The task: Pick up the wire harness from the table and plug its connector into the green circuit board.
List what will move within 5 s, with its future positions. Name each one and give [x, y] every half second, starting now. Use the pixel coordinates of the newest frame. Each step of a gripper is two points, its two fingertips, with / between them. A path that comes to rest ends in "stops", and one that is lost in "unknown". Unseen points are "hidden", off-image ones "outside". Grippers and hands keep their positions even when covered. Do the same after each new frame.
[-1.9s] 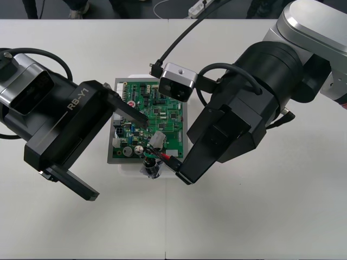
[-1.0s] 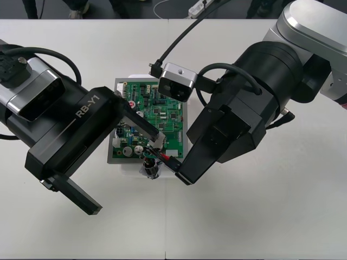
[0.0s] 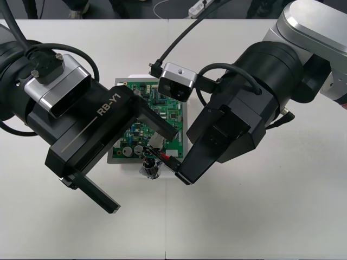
wire harness: [156, 157] [156, 157] [156, 157] [155, 158] [152, 159] [151, 160] [150, 160] [149, 160] [135, 147] [118, 132] [100, 116]
robot's left gripper: [114, 202]/[168, 139] [127, 199]/[177, 136] [131, 196]/[178, 134] [136, 189]/[174, 140] [160, 161]/[161, 160] [160, 161]/[161, 159] [160, 161]/[161, 160] [158, 156]/[159, 155] [138, 149]/[140, 148] [113, 122]/[114, 120] [97, 89]/[98, 88]
robot's right gripper: [184, 181]/[182, 181] [184, 181]/[182, 181] [184, 181]/[182, 181] [183, 180]/[182, 181] [183, 181]/[181, 181] [183, 181]/[181, 181] [192, 178]/[175, 182] [192, 178]/[174, 182] [193, 166]/[177, 173] [197, 139]/[182, 150] [217, 125]/[201, 135]

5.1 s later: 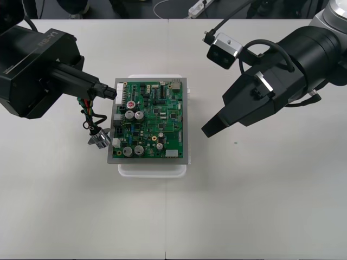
wire harness: [97, 113] [69, 104] [57, 91] [56, 89] [55, 86] [62, 97] [73, 116] [79, 125] [81, 130] [83, 130] [86, 128]
robot's left gripper: [92, 88]/[93, 87] [61, 76]/[62, 75] [49, 60]/[50, 59] [46, 58]/[47, 57] [47, 63]/[47, 62] [60, 81]/[60, 80] [72, 100]/[72, 100] [79, 112]/[79, 112] [82, 118]/[82, 118] [84, 121]/[84, 120] [88, 119]/[88, 118]
robot's right gripper: [222, 125]/[205, 133] [233, 128]/[218, 128] [232, 134]/[222, 125] [231, 140]/[224, 119] [231, 134]/[228, 104] [216, 129]/[216, 96] [204, 125]/[205, 90] [205, 136]/[204, 98] [204, 138]/[202, 99] [202, 138]/[201, 99] [200, 136]/[200, 98]

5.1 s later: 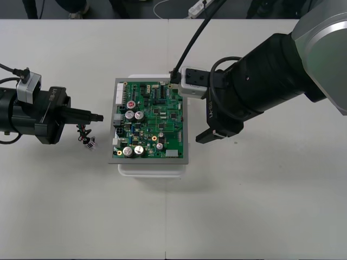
wire harness: [87, 128] [90, 127] [93, 129] [95, 129] [96, 129] [97, 130] [98, 130] [99, 130] [100, 131] stops
robot's left gripper: [89, 118]/[89, 117] [92, 118]/[92, 117] [95, 121]/[95, 120] [96, 121]/[96, 121] [97, 121]/[97, 120] [99, 123]/[99, 122] [100, 123]/[100, 122] [100, 123]/[101, 122] [101, 124]/[101, 123] stops
robot's right gripper: [200, 136]/[200, 97] [200, 131]/[201, 92] [199, 129]/[199, 89] [196, 132]/[200, 92] [199, 135]/[204, 96] [201, 132]/[207, 92] [202, 131]/[207, 91] [196, 134]/[200, 94] [194, 135]/[198, 95] [191, 135]/[196, 96] [191, 139]/[197, 100]

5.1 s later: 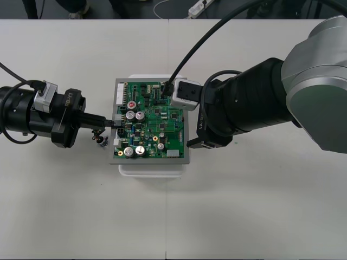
robot's left gripper: [103, 124]/[104, 123] [106, 124]/[107, 124] [107, 125]/[107, 124] [107, 125]/[107, 124] [103, 139]/[110, 111] [91, 141]/[101, 106] [78, 137]/[89, 102] [78, 140]/[91, 105] [74, 138]/[87, 104] [71, 127]/[81, 93] [71, 112]/[79, 77]
robot's right gripper: [191, 140]/[196, 100] [190, 141]/[195, 102] [190, 139]/[195, 100] [191, 135]/[196, 95] [191, 136]/[196, 95] [192, 135]/[196, 95] [204, 132]/[206, 89] [233, 119]/[233, 75] [259, 116]/[258, 73] [265, 116]/[264, 74] [270, 122]/[269, 81]

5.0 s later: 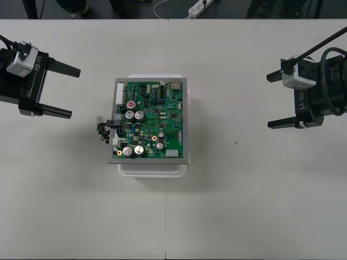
robot's left gripper: [71, 112]/[79, 77] [67, 112]/[75, 74] [67, 117]/[73, 78] [69, 116]/[73, 78] [73, 114]/[75, 77] [75, 113]/[76, 76] [82, 124]/[86, 88] [79, 128]/[85, 91] stops
robot's right gripper: [270, 122]/[269, 81] [279, 121]/[277, 78] [285, 130]/[281, 88] [289, 136]/[286, 94] [291, 138]/[285, 94] [292, 137]/[286, 94] [293, 137]/[288, 94] [288, 136]/[286, 96] [282, 137]/[281, 97] [278, 138]/[277, 96] [279, 137]/[278, 95]

